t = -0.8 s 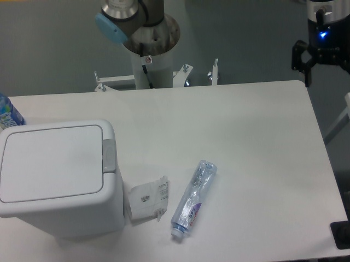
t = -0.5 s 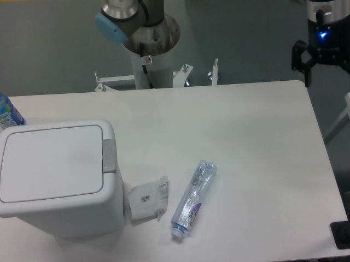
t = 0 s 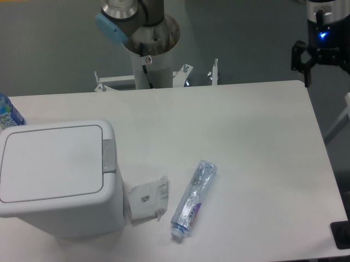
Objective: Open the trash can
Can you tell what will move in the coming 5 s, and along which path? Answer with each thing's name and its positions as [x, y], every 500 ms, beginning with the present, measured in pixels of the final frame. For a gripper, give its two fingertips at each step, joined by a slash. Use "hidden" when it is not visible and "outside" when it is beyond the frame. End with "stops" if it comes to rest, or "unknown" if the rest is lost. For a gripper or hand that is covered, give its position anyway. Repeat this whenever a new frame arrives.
gripper: outside/[311, 85] [339, 98]/[294, 98] [293, 120]/[249, 125] [239, 125]/[196, 131] [193, 137]/[148, 141] [171, 144]/[128, 146] [156, 151]/[114, 153] [157, 153]/[116, 156] stops

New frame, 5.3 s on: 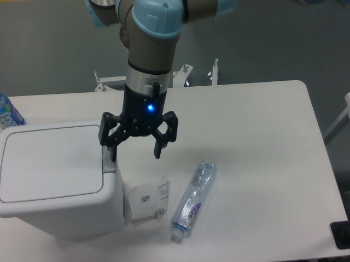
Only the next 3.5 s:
white trash can lid: [52, 163] [52, 163] [52, 163] [52, 163] [47, 161] [8, 149] [7, 159] [7, 159]
gripper: [155, 156]/[114, 159] [155, 157]/[114, 160] [151, 158]/[111, 161] [150, 159]/[110, 161] [150, 159]/[110, 162] [151, 159]/[110, 162] [152, 159]/[110, 161] [213, 148]/[167, 155]

